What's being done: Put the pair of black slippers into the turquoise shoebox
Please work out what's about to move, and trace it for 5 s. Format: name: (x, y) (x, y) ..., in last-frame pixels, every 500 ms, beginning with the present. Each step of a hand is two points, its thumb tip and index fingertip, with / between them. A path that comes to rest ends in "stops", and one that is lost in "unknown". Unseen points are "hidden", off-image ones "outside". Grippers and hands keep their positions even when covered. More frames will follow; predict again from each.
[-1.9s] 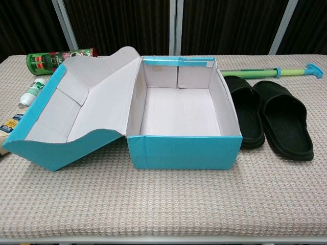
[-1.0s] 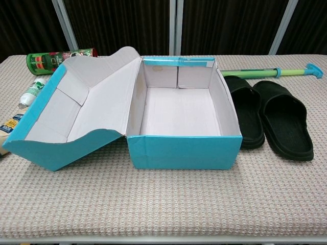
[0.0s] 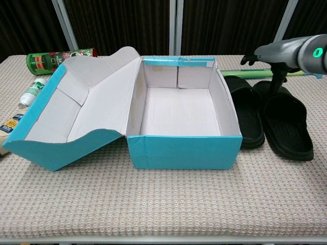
black slipper: (243, 112) (243, 112) (243, 112) (244, 113) (245, 105) (250, 80) (242, 52) (188, 57) (157, 69) (145, 83) (149, 98)
five-fingered robot hand: (268, 96)/(241, 63) (246, 93)/(223, 70) (246, 94)/(224, 73) (246, 94)/(226, 78) (247, 87)/(229, 72) (253, 60)/(241, 45) (252, 36)/(235, 18) (203, 47)/(185, 26) (175, 58)/(161, 37) (162, 73)/(151, 52) (163, 88)/(153, 68)

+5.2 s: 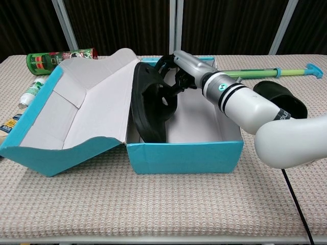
five-fingered robot hand: (165, 94)/(154, 73) (165, 101)/(153, 74) (164, 105)/(155, 60) (166, 92)/(155, 47) (158, 77)/(139, 48) (156, 88)/(133, 65) (158, 93)/(133, 61) (225, 70)/(203, 27) (296, 95)/(271, 60) (296, 106)/(263, 78) (292, 106)/(258, 81)

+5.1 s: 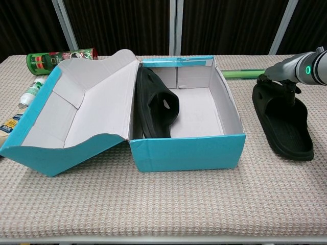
black slipper: (284, 120) (286, 117) (285, 100) (255, 73) (206, 69) (192, 84) (193, 100) (193, 102) (194, 102) (193, 102) (195, 104)
five-fingered robot hand: (291, 106)/(258, 82) (281, 99)/(256, 81) (278, 77)/(258, 65) (254, 46)/(231, 33) (208, 41)/(187, 28) (196, 59)/(179, 45) (198, 79)/(180, 62) (197, 94)/(186, 49) (211, 76)/(192, 23) (197, 71)/(175, 43) (195, 88)/(172, 65)

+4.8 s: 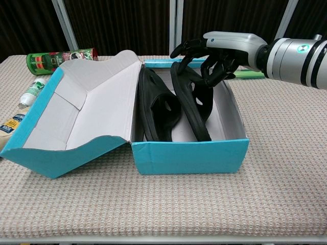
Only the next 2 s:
black slipper: (158, 106) (163, 104) stops
black slipper: (193, 102) (198, 108) (198, 102) stops
turquoise shoebox: (131, 115) (137, 113) (139, 110) stops
five-fingered robot hand: (196, 83)/(171, 57) (193, 97)/(174, 77) (197, 97)/(177, 63) (209, 81)/(191, 39) outside

